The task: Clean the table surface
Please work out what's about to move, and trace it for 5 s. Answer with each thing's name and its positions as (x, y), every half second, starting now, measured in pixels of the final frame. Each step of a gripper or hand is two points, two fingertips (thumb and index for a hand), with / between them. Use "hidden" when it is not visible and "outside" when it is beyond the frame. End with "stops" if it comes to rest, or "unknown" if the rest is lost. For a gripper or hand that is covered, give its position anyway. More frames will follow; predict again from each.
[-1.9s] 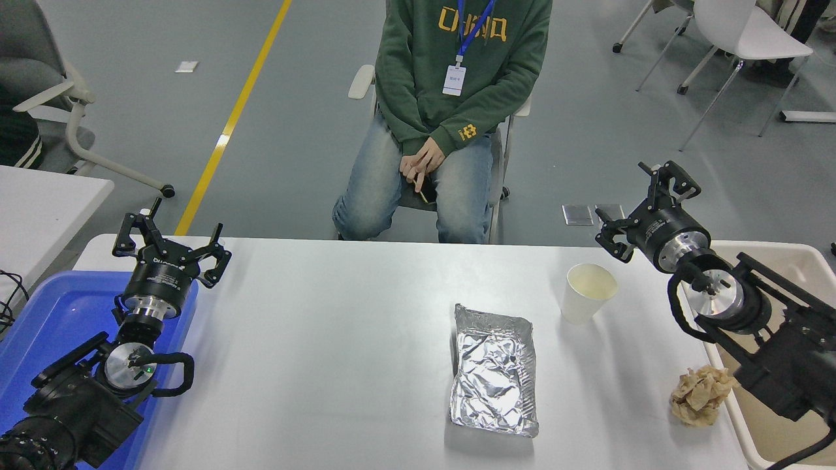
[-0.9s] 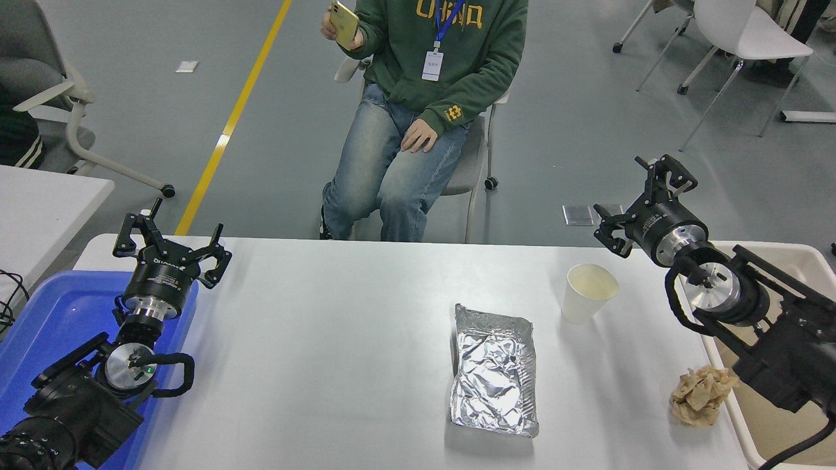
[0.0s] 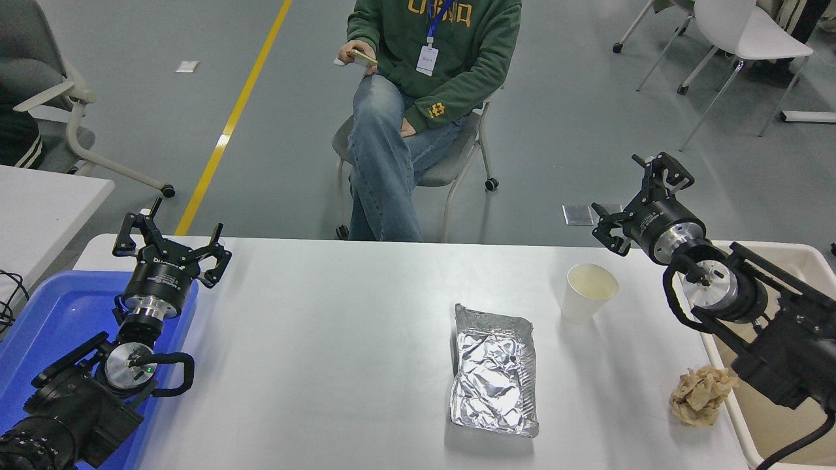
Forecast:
white paper cup: (588, 291) (588, 291) (588, 291) (588, 291) (588, 291) (588, 291) (588, 291) (587, 292) (589, 291) (599, 280) (641, 238)
smartphone: (363, 57) (375, 82) (385, 92) (385, 97) (376, 105) (367, 111) stops
left hand: (374, 57)/(353, 59) (385, 79)/(361, 82) (393, 88)/(370, 91) (391, 91)/(370, 95) (381, 100)/(359, 105) (372, 105)/(350, 111) stops
right hand: (402, 127)/(402, 136) (395, 126)/(393, 137) (391, 125)/(388, 137) (393, 128)/(389, 141) (385, 139)/(382, 153) (377, 145)/(373, 158) stops
robot's right gripper: (640, 150)/(601, 194) (655, 139)/(613, 183) (651, 134)/(617, 182) (622, 148)/(619, 198) (604, 196)/(628, 235) (578, 250)/(615, 276) (585, 272)/(627, 290) (587, 283)/(623, 295) (593, 298)/(593, 298) (603, 289)/(603, 289) (640, 250)/(640, 250)

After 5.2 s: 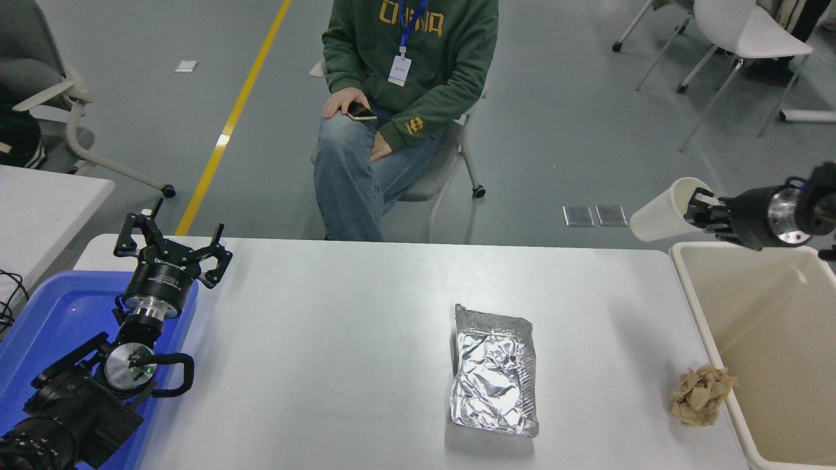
white paper cup: (670, 210) (731, 164) (773, 156) (812, 174) (811, 218) (801, 260) (794, 292) hidden hidden hidden hidden
robot's right gripper: (670, 221)/(670, 221) (749, 176)/(749, 176) (781, 163)/(781, 163) (832, 181)/(832, 181) (827, 227)/(827, 227) (809, 271)/(809, 271) (786, 283)/(828, 324) (796, 282)/(835, 326) outside (820, 214)/outside (725, 190)/(732, 240)

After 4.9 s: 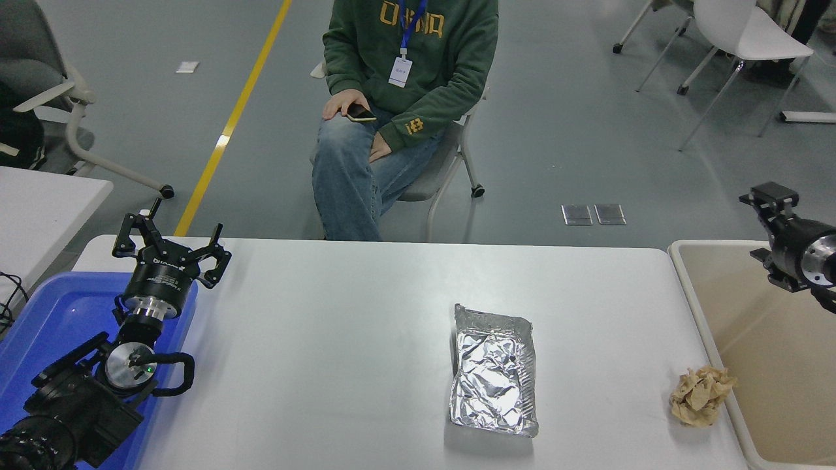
robot's right gripper: (753, 190)/(762, 240) (663, 179)/(654, 232) (594, 181)/(564, 228) (575, 200)/(537, 240) (574, 209)/(536, 247) (582, 205)/(546, 246) (585, 208)/(569, 255) (584, 251)/(595, 293) (550, 342)/(581, 367) (511, 370)/(551, 381) (501, 378)/(534, 378)

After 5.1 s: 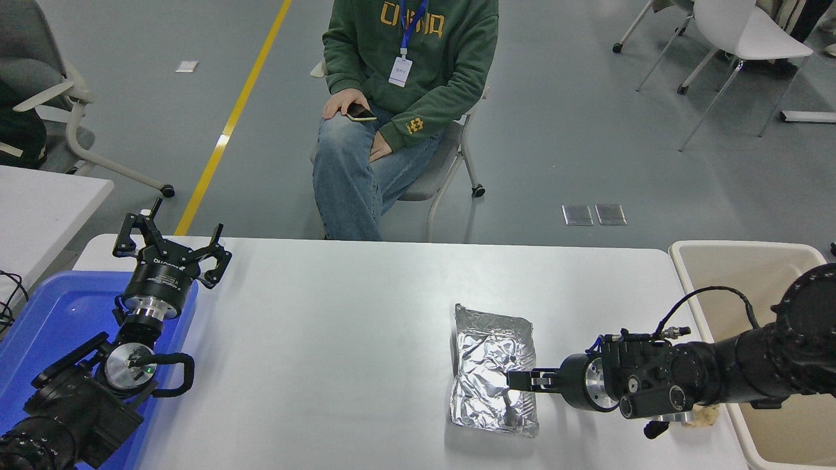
silver foil tray: (494, 371) (512, 373) (526, 354) (556, 299) (598, 232) (633, 197) (659, 195) (760, 197) (795, 223) (788, 239) (771, 258)
robot's right gripper: (504, 380)/(531, 379) (533, 378)/(533, 378) (546, 362)/(546, 362) (576, 304)/(576, 304) (621, 233)/(621, 233) (647, 209)/(647, 209) (677, 207)/(677, 207) (779, 214)/(779, 214) (826, 242)/(826, 242) (810, 261)/(810, 261) (800, 277)/(801, 279)

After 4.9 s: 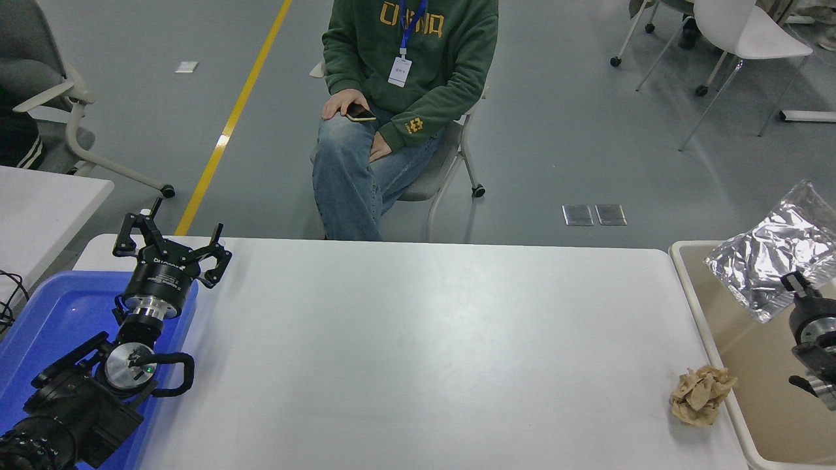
silver foil tray: (779, 251) (731, 298) hidden hidden hidden hidden hidden hidden hidden hidden hidden
robot's right gripper: (799, 276)/(799, 276) (797, 267)/(824, 311) (808, 265)/(834, 310) (806, 259)/(828, 305) (746, 216)/(748, 262) (659, 175)/(647, 222) (583, 173)/(558, 217) (562, 189)/(528, 229) (577, 193)/(542, 231) (616, 182)/(591, 227) (684, 204)/(680, 249)

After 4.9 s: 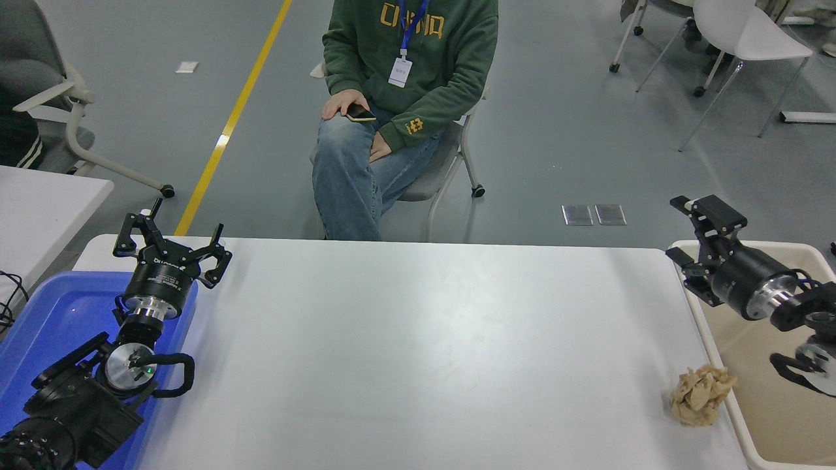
crumpled brown paper: (701, 396) (701, 396) (701, 396) (701, 396) (700, 396) (690, 391) (703, 379) (706, 345) (733, 298) (774, 269) (807, 260)
robot's right gripper: (672, 193)/(664, 239) (728, 268)/(748, 310) (761, 342)/(805, 384) (718, 363)/(766, 404) (677, 366)/(722, 407) (672, 385)/(673, 386) (686, 384)/(686, 384) (696, 342)/(696, 342) (714, 294)/(714, 294) (770, 261)/(770, 261) (798, 256)/(798, 256)

